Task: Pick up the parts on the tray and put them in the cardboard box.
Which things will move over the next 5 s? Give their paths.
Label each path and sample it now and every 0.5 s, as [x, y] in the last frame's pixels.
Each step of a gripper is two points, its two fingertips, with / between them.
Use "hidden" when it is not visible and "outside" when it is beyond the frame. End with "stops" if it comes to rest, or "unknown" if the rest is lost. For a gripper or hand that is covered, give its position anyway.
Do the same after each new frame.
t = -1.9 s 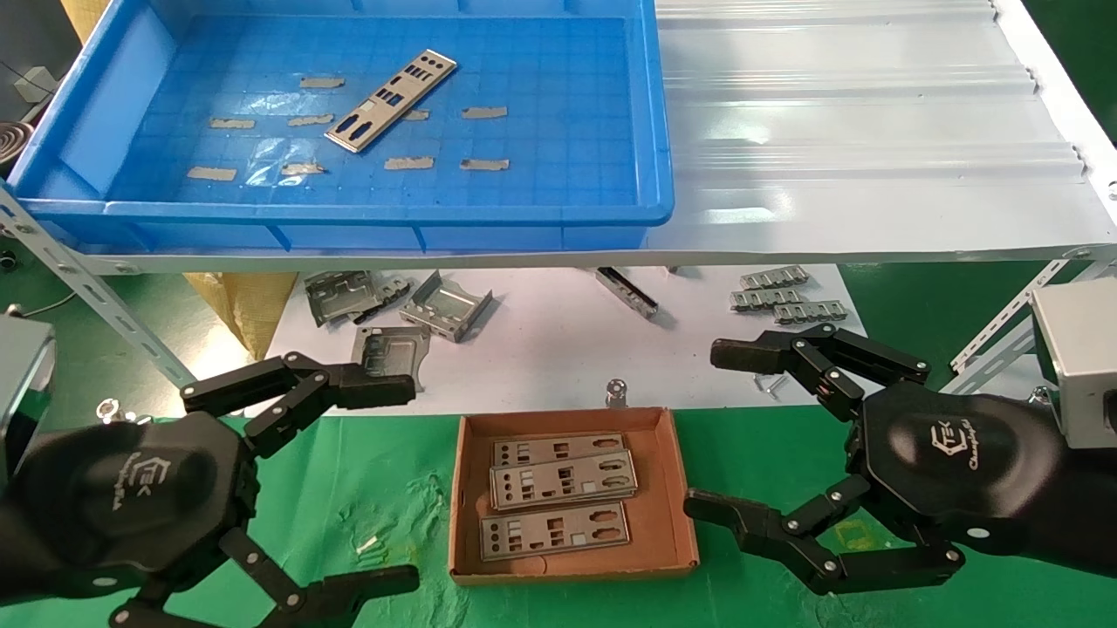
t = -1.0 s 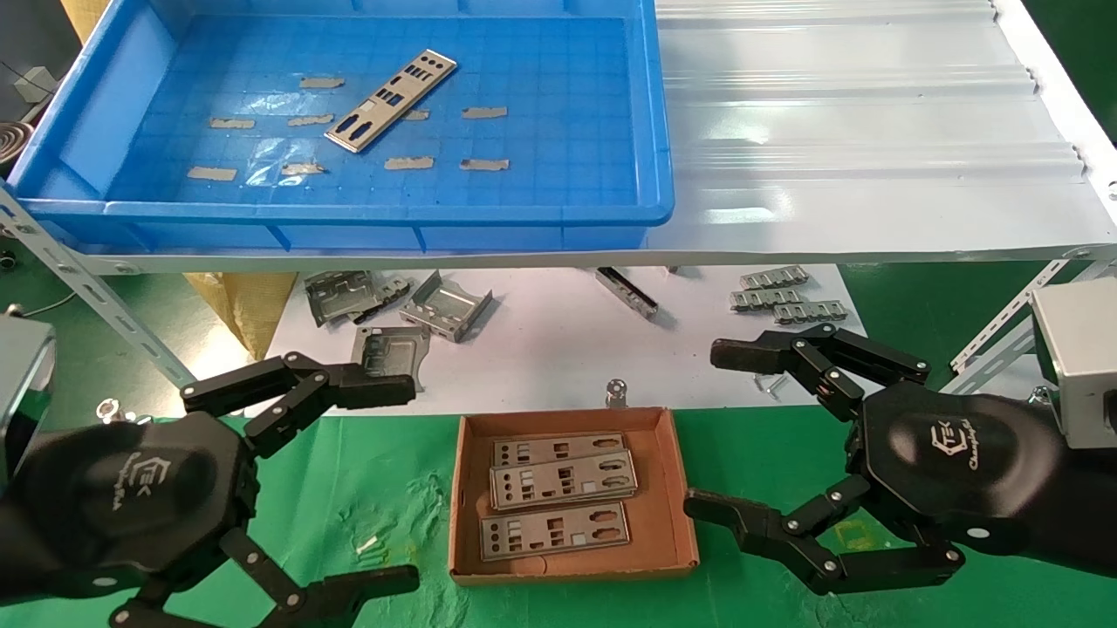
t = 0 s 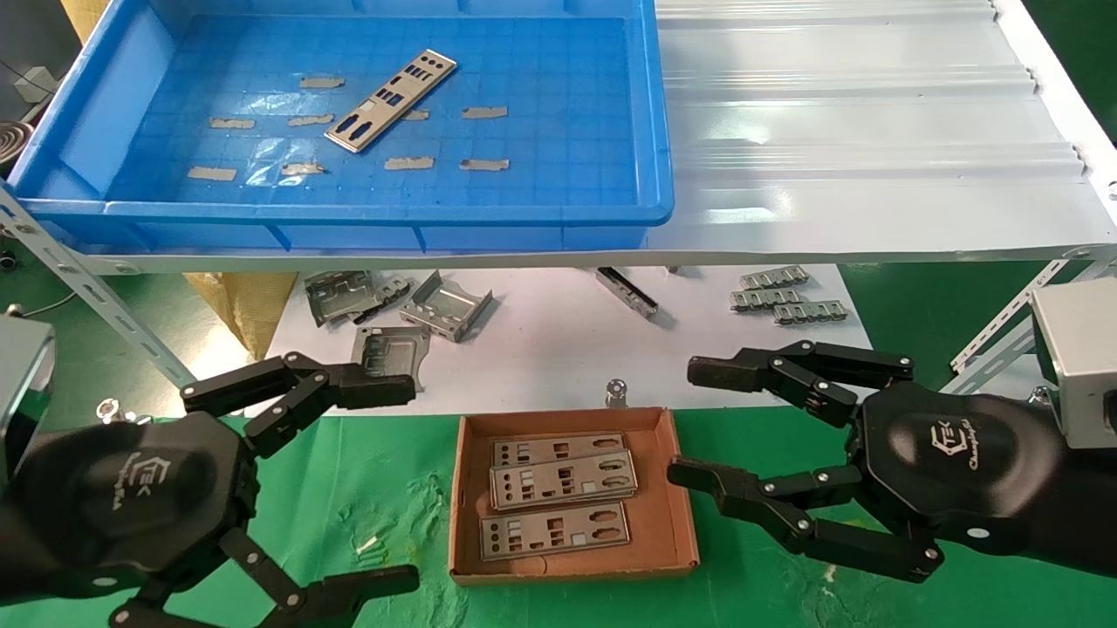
metal I/O shield plate: [391, 99] [391, 99] [391, 99] [391, 99] [391, 99] [391, 102] [385, 99] [426, 113] [478, 137] [544, 338] [581, 458]
robot's left gripper: [404, 560]/[403, 408] [434, 372]/[414, 255] [437, 82]/[383, 28] [446, 92]/[388, 54] [446, 97]/[389, 66] [443, 108]/[400, 78] [437, 79]/[413, 63] [472, 11]/outside [529, 130]/[521, 99] [573, 353]/[571, 321] [616, 469]/[612, 443]
robot's right gripper: [681, 473]/[694, 361] [671, 436]/[677, 387] [670, 416]/[672, 405] [670, 414]/[672, 407] [670, 414]/[672, 407] [670, 422]/[673, 399] [674, 452]/[684, 375] [687, 486]/[702, 354] [694, 498]/[710, 347] stops

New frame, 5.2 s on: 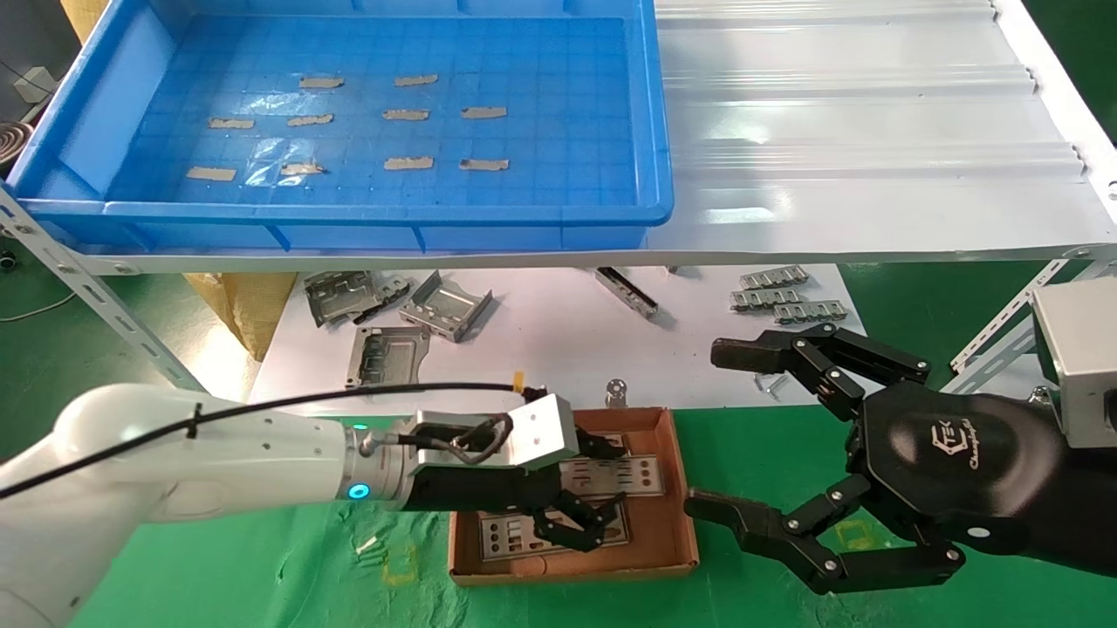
metal I/O shield plate: [586, 478] [572, 461] stops
robot's left gripper: [614, 481]/[610, 456] [606, 471]/[602, 447] [613, 474]/[602, 432] [611, 462]/[588, 397] [589, 454]/[563, 379] [539, 439]/[515, 357] [486, 449]/[467, 351] [433, 500]/[424, 375] [399, 572]/[401, 415] [401, 567]/[402, 412] [403, 562]/[403, 410]

